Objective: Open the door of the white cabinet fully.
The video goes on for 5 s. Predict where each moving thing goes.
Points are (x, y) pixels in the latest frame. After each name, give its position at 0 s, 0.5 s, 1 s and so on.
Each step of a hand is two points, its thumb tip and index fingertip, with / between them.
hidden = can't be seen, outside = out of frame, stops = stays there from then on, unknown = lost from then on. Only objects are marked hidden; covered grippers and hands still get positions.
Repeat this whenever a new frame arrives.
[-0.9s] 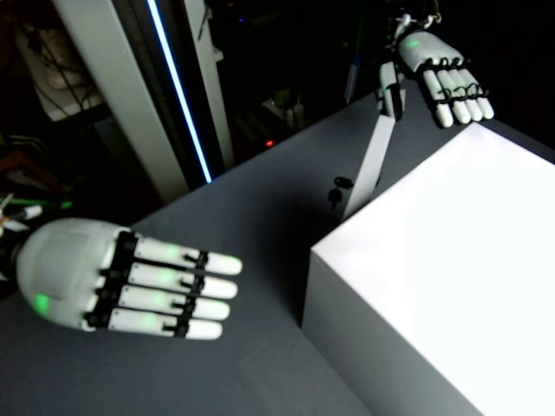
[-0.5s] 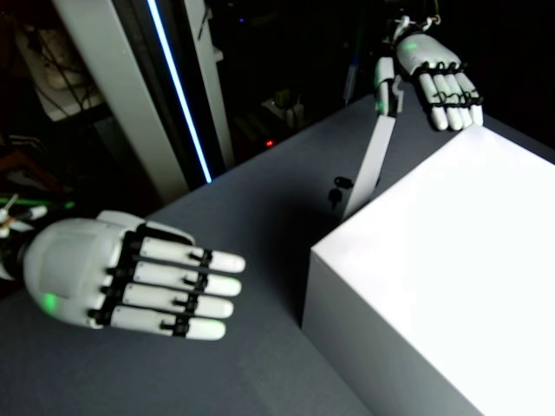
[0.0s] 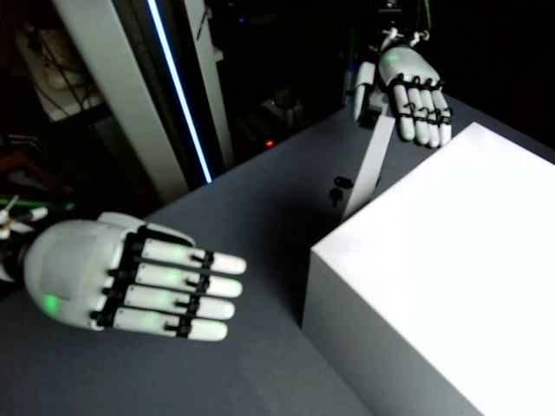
white cabinet door: (361, 187) (361, 187) (345, 188) (329, 190) (310, 194) (284, 211) (258, 228) (255, 231) (255, 231) (249, 235) (249, 235)
left robot hand: (194, 244)/(245, 266) (193, 246)/(244, 268) (194, 243)/(244, 268) (195, 240)/(245, 269) (196, 237)/(245, 269) (196, 236)/(245, 268) (197, 234)/(245, 267) (198, 235)/(247, 266) (198, 235)/(247, 266) (202, 237)/(249, 265) (189, 243)/(233, 274)
right robot hand: (361, 124)/(408, 140) (352, 128)/(396, 144) (337, 128)/(373, 153) (322, 127)/(349, 162) (306, 129)/(325, 170) (285, 142)/(296, 177) (265, 154)/(267, 185) (247, 158)/(247, 186) (244, 162)/(239, 184) (266, 156)/(267, 185) (321, 135)/(352, 146)

